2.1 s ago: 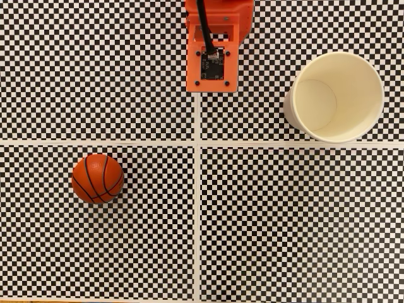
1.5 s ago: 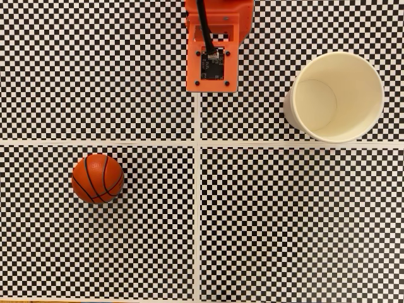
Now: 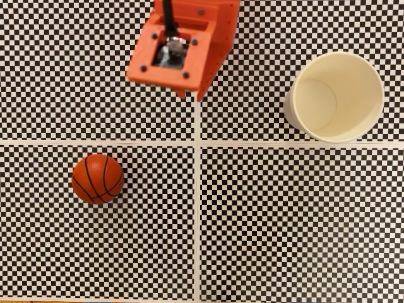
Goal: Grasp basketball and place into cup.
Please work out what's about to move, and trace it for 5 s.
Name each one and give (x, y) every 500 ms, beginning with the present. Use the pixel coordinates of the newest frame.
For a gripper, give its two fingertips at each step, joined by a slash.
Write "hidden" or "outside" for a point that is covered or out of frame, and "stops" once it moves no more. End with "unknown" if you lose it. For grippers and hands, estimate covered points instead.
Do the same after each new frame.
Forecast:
orange robot gripper: (183, 97)/(199, 100) (142, 128)/(170, 135) (101, 159)/(141, 170) (74, 176)/(121, 190) (68, 172)/(117, 189) (70, 174)/(121, 191) (71, 179)/(123, 196) (68, 175)/(119, 194) (70, 174)/(120, 193) (73, 171)/(119, 190) (65, 173)/(112, 194)

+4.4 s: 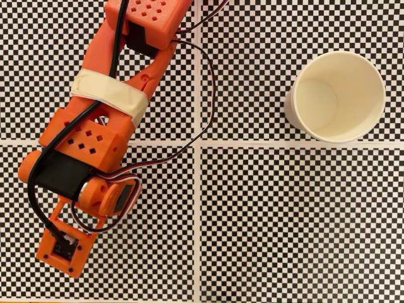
small orange basketball: hidden hidden hidden (136, 111) (211, 68) (275, 74) (335, 69) (362, 65) (364, 95) (361, 99) (359, 99)
orange robot gripper: (74, 172)/(121, 190) (68, 172)/(114, 192) (62, 166)/(115, 186) (105, 110)/(166, 125) (179, 77)/(246, 78) (240, 89)/(311, 79) (299, 83)/(372, 68) (325, 77)/(401, 67) (329, 106)/(402, 108) (328, 108)/(402, 120) (322, 109)/(402, 116)

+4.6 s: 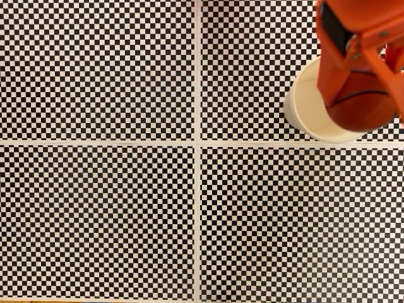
small orange basketball: (360, 98) (359, 99) (357, 99) (336, 99) (319, 105) stops
orange robot gripper: (328, 107)/(402, 121) (321, 110)/(402, 115) (314, 112)/(403, 109) (312, 109)/(403, 96) (312, 105)/(403, 107) (213, 78)/(303, 62) (152, 41)/(231, 46) (127, 32)/(182, 44) (157, 58)/(187, 63) (182, 97)/(205, 99) (198, 121)/(218, 122)

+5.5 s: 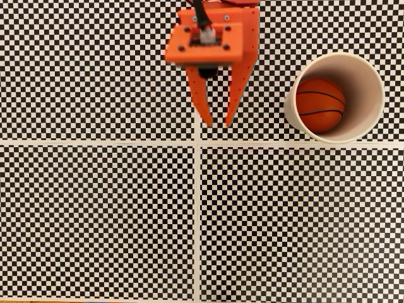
orange robot gripper: (210, 126)/(228, 126) (209, 93)/(226, 93) (203, 70)/(218, 70) stops

